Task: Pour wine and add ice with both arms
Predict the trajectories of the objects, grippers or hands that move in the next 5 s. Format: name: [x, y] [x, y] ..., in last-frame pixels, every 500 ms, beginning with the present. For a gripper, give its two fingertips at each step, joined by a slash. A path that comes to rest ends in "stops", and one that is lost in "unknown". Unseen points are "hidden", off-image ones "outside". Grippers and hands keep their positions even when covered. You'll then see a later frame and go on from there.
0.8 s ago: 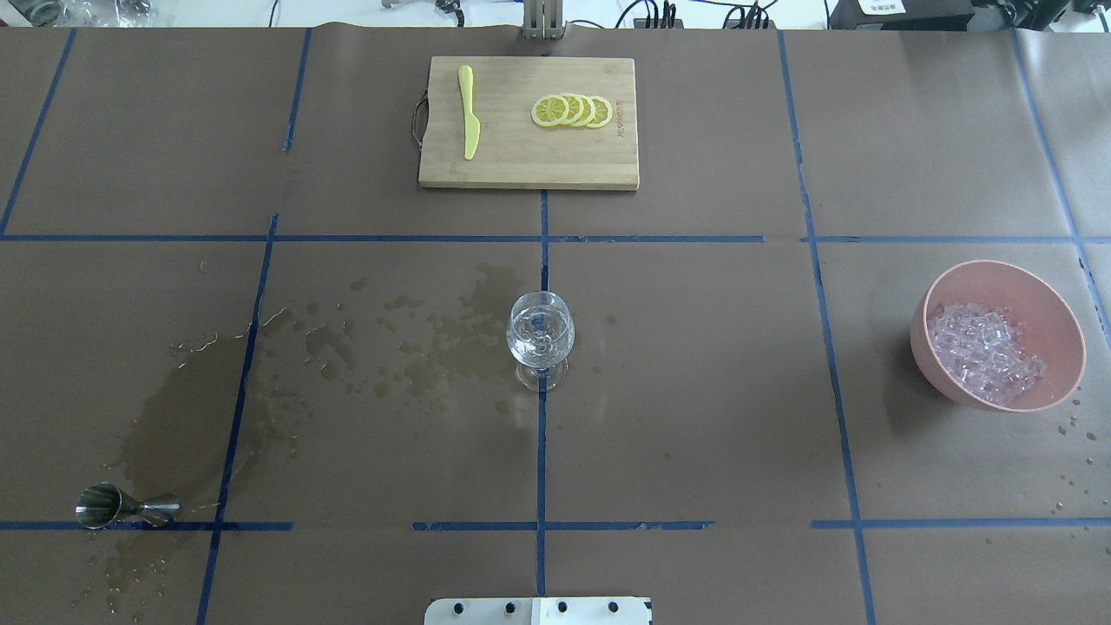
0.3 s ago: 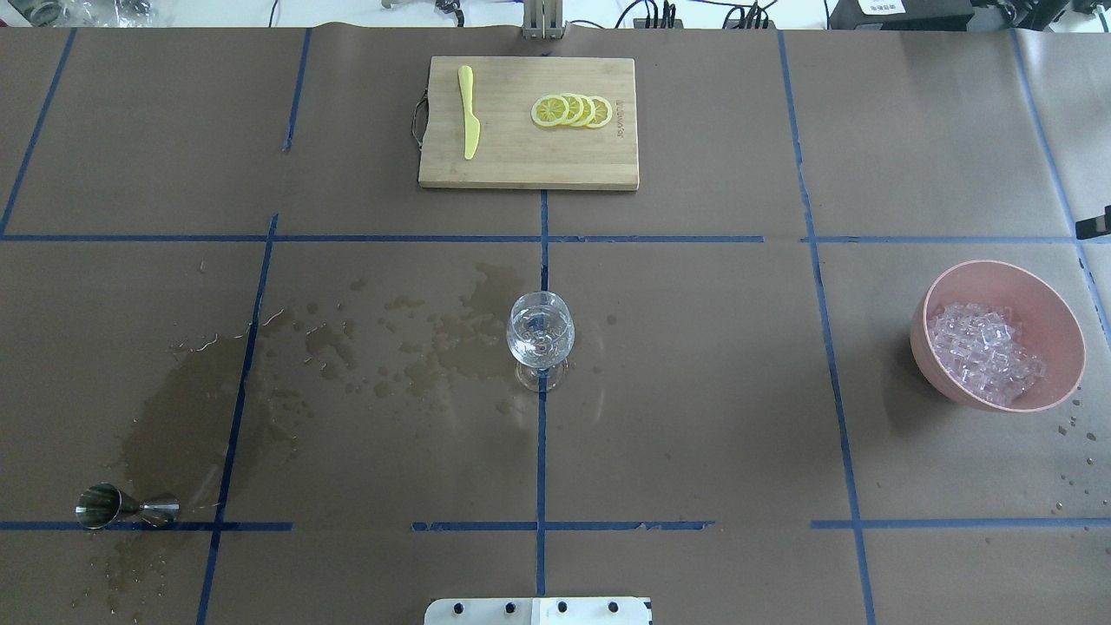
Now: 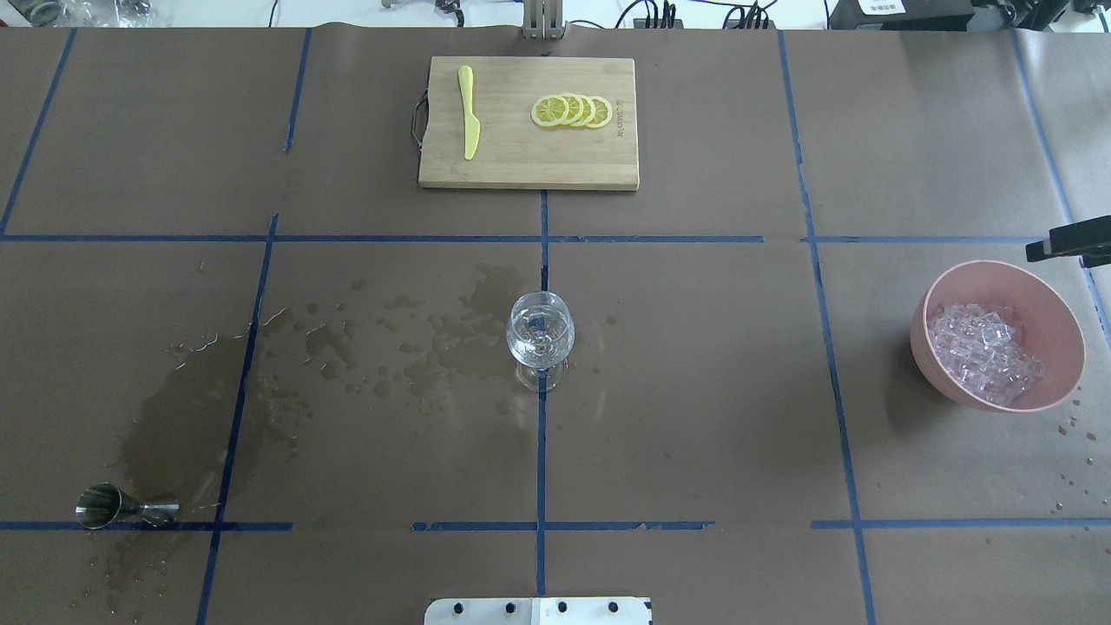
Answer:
clear ice cube: [983, 342] [983, 342] [983, 342] [983, 342] [980, 340] [937, 301] [781, 283] [631, 306] hidden [540, 332] [540, 332]
robot's right gripper: [1033, 244]/[1085, 249] [970, 296]/[1025, 298] [966, 323]/[1017, 324] [977, 331]/[1021, 332] [981, 334]/[997, 334] [944, 303]/[961, 303] [795, 264]/[814, 266] [580, 305]/[602, 310] [514, 309]/[536, 314] [520, 312]/[584, 325] [661, 263]/[741, 270]

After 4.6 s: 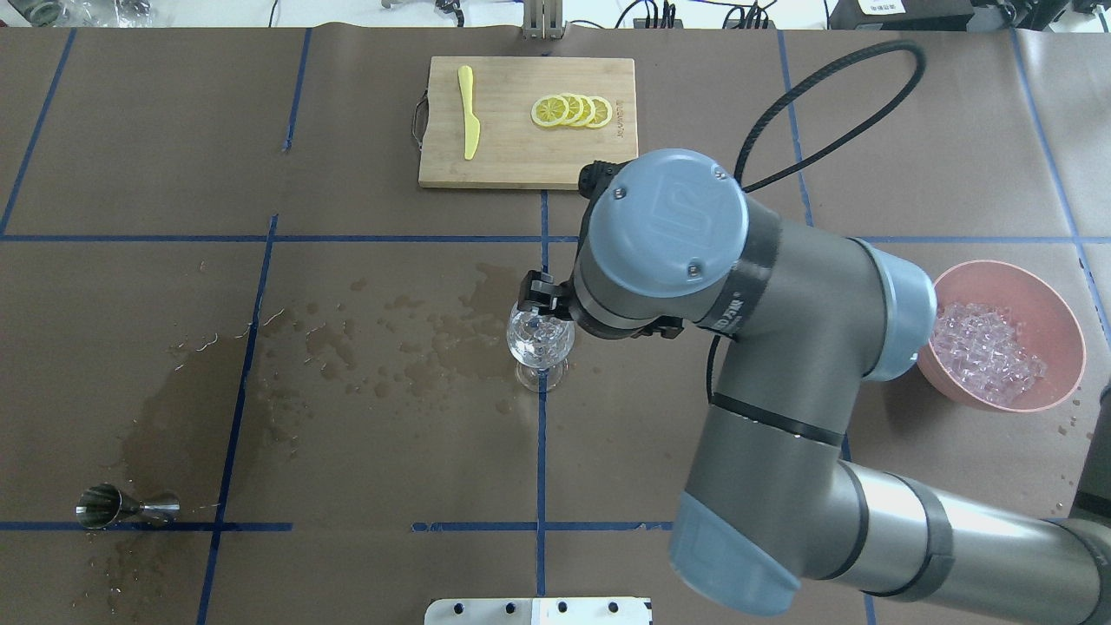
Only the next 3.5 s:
robot's right gripper: [544, 307]/[624, 321] [723, 246]/[803, 249] [952, 216]/[1034, 205] outside outside outside outside outside

